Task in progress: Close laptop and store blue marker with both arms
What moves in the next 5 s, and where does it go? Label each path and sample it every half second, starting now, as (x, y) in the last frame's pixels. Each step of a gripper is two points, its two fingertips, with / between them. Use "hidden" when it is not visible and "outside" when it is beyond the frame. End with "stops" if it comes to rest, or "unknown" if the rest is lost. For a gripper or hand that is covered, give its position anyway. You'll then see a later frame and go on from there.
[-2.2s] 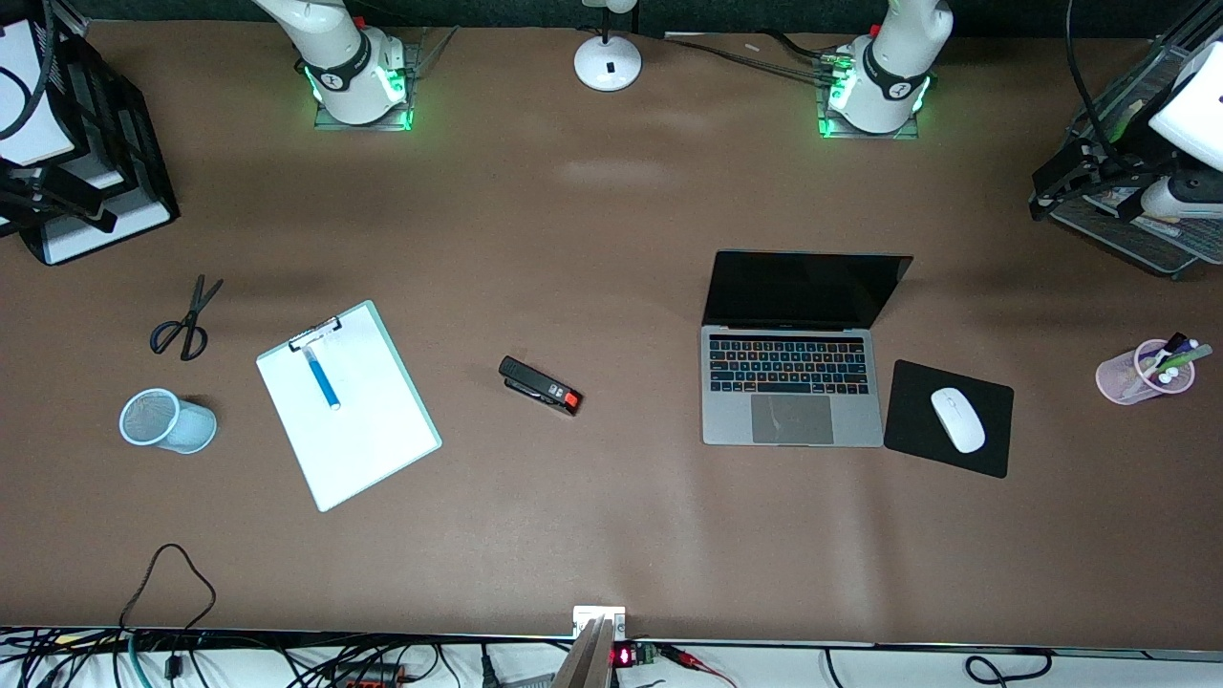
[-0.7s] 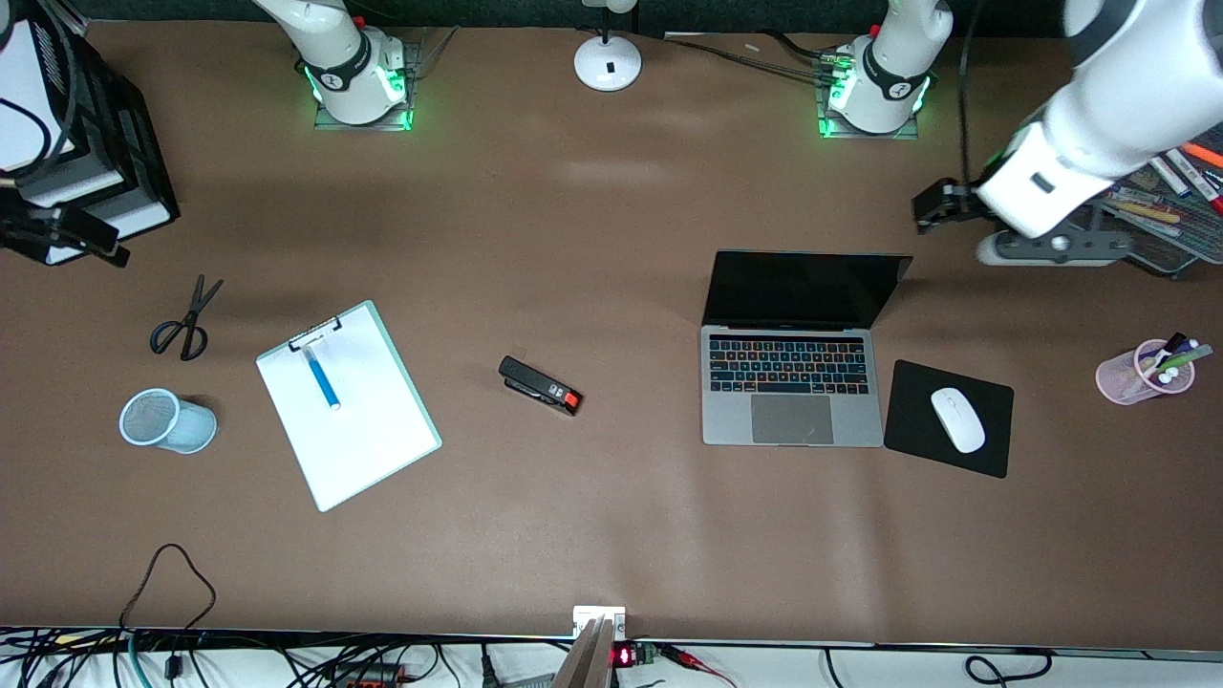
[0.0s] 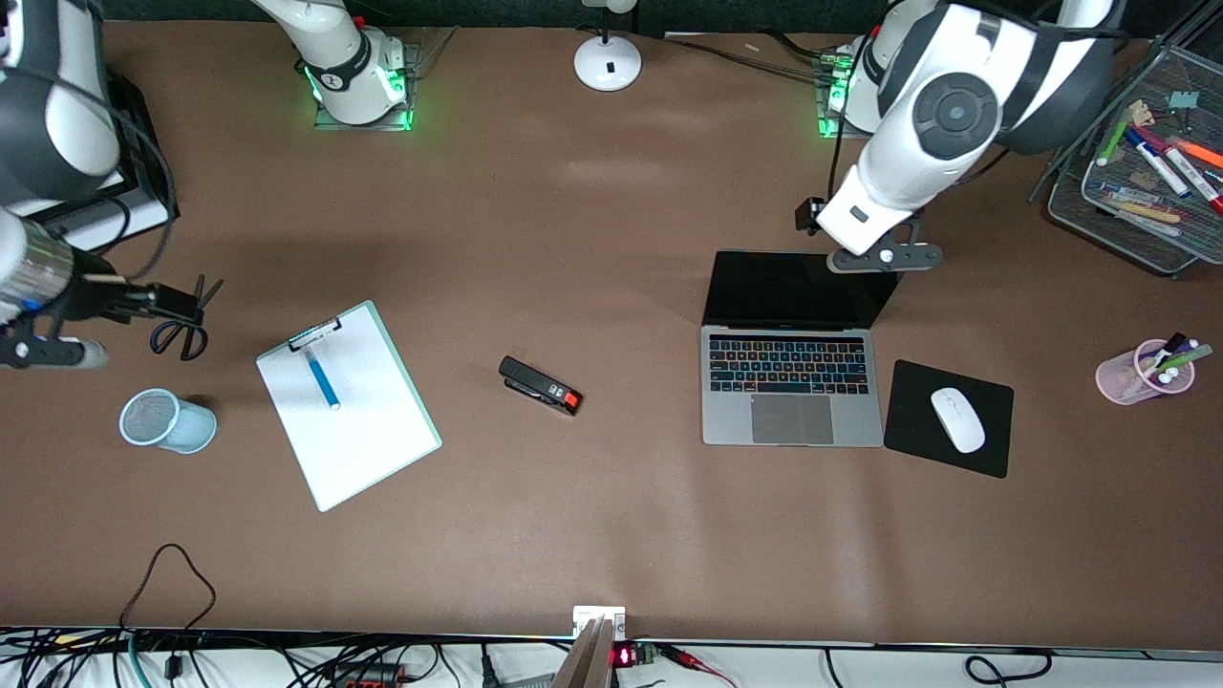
silver laptop: (797, 348) (797, 348) (797, 348) (797, 348) (797, 351) (797, 360) (795, 368) (794, 375) (793, 382) stops
robot's left gripper: (811, 230)/(873, 227) (805, 227)/(864, 223) (800, 239)/(856, 236) (798, 243)/(855, 240) (793, 252)/(849, 250) (791, 274)/(847, 272) (786, 305)/(843, 303) (787, 344)/(842, 343) (783, 390)/(835, 389) (779, 399)/(830, 400) (776, 404)/(825, 406)
robot's right gripper: (131, 318)/(196, 320) (186, 366)/(247, 365) (228, 383)/(285, 374) (264, 403)/(316, 385) (281, 406)/(329, 386) (300, 409)/(340, 392) (307, 407)/(337, 395) (310, 406)/(336, 395) (312, 406)/(336, 395) stops

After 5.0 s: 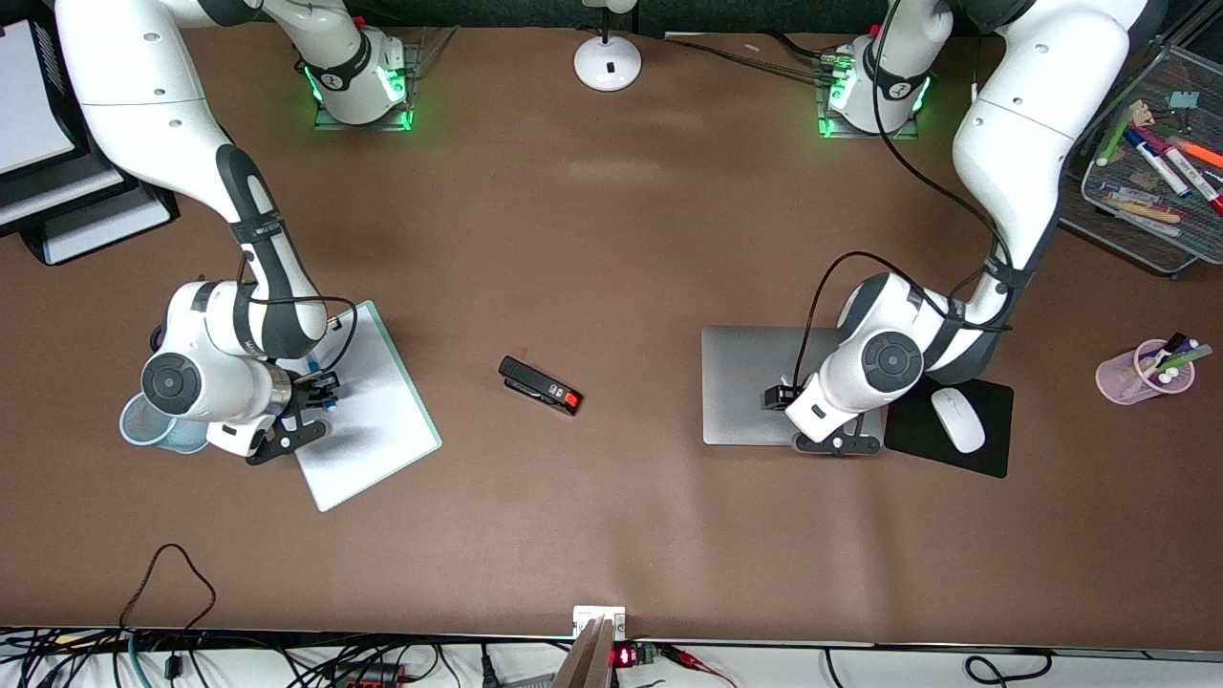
blue marker: (321, 376) (321, 380) (287, 401) (244, 415) (187, 421) (145, 398) (129, 381) (136, 394) (137, 407) (141, 411) (152, 412)
robot's left gripper: (776, 405)/(826, 406) (792, 421)/(845, 421) (865, 411)/(929, 407) (935, 351)/(1010, 339) (955, 297)/(1036, 282) (965, 251)/(1045, 233) (986, 233)/(1064, 214) (1022, 229)/(1103, 214) (1051, 215)/(1137, 206) (1049, 212)/(1136, 207) (1041, 209)/(1127, 205)
robot's right gripper: (319, 403)/(332, 397) (322, 404)/(330, 400) (288, 430)/(298, 425) (247, 436)/(256, 430) (198, 436)/(207, 426) (162, 405)/(168, 394) (141, 388)/(146, 377) (161, 397)/(165, 386) (145, 417)/(150, 406) (147, 416)/(152, 406) (163, 414)/(168, 404)

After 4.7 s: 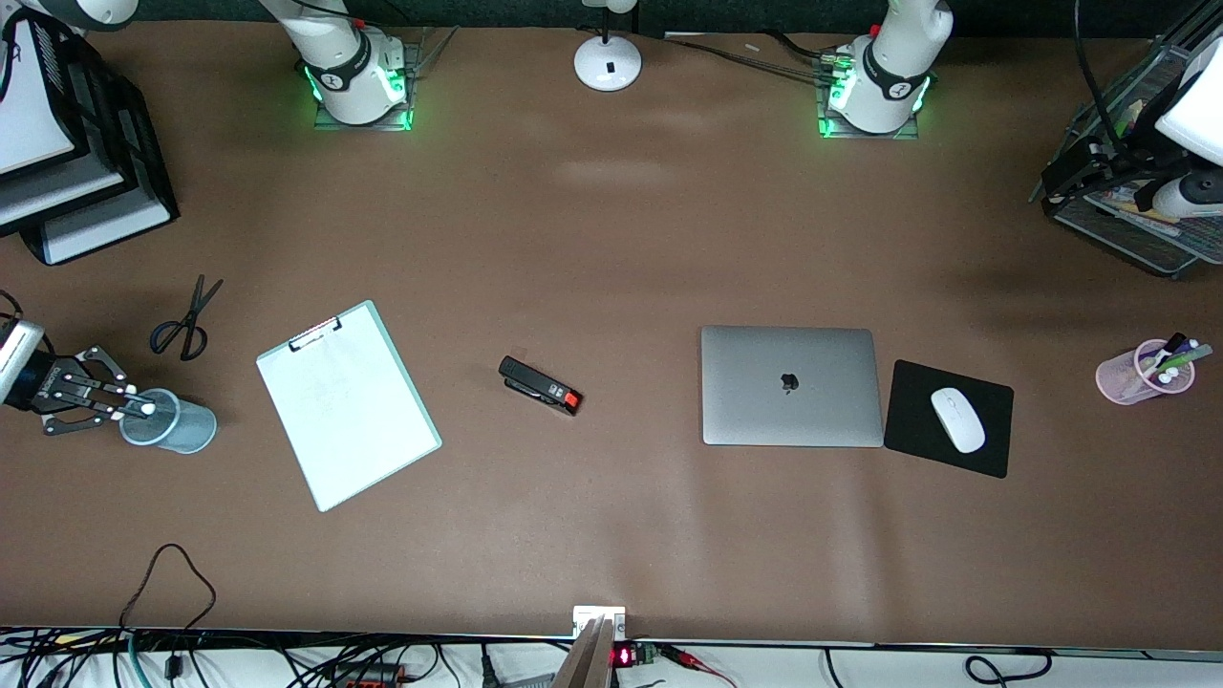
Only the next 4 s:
blue marker: (143, 411) (157, 413) (164, 424) stops
robot's left gripper: (1047, 211)/(1133, 205) (1041, 209)/(1127, 205) (1042, 209)/(1128, 205) (1045, 211)/(1131, 206) (1046, 212)/(1132, 207) (1046, 212)/(1132, 207) (1045, 212)/(1131, 208) (1032, 212)/(1116, 210) (1026, 213)/(1108, 212)
robot's right gripper: (152, 415)/(157, 405) (165, 414)/(170, 404) (137, 426)/(156, 391) (69, 398)/(97, 340) (56, 370)/(92, 310) (102, 315)/(158, 276) (65, 264)/(139, 258) (74, 243)/(147, 245) (56, 225)/(130, 228)

